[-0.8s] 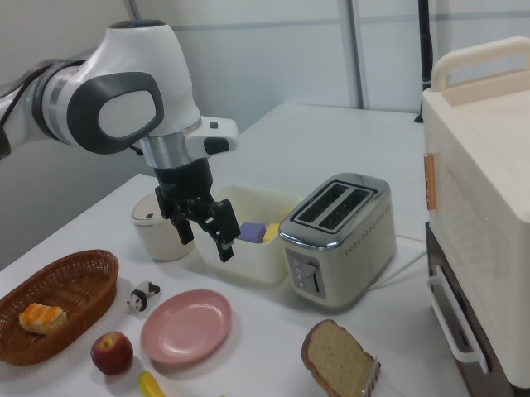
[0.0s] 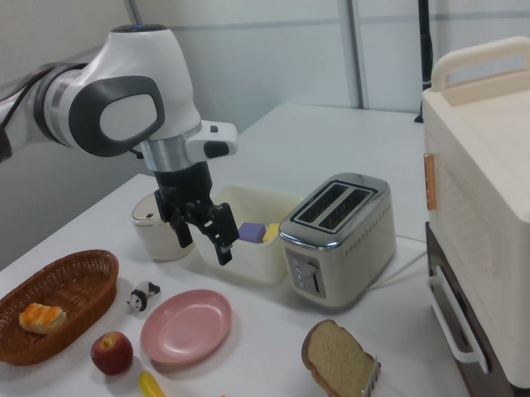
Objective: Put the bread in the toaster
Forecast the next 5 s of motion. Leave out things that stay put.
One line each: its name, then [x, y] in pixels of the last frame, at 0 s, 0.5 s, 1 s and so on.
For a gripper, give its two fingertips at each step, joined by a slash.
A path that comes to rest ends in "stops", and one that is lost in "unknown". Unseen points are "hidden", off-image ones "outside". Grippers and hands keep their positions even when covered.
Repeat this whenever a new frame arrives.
slice of bread: [339, 361] [339, 361] [339, 361] [339, 361] [339, 360] [340, 354] [338, 328] [333, 272] [327, 215] [321, 176] [314, 177]
gripper: [226, 262]/[190, 246] [225, 266]/[189, 250] [254, 264]/[218, 248] [285, 287]/[247, 274] [328, 329]/[287, 324] [321, 346]/[301, 344] [346, 298]/[340, 298] [320, 208]/[316, 207] [310, 163]/[306, 161] [301, 168]/[297, 166] [294, 165]/[290, 163]

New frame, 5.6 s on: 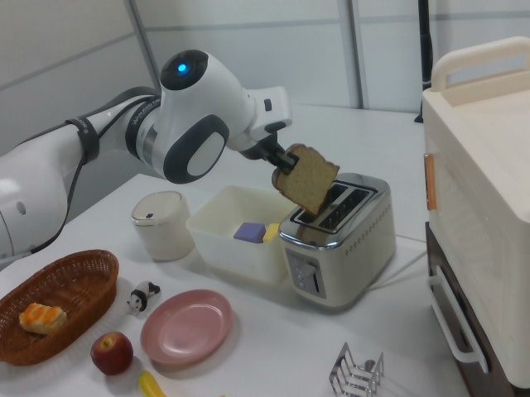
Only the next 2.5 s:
slice of bread: [306, 179] [312, 189] [319, 200] [321, 203] stops
gripper: [289, 170]/[286, 168] [287, 188]/[282, 185] [306, 191]/[275, 171] [266, 222]/[234, 203] [203, 251]/[169, 232] [200, 255]/[165, 236]

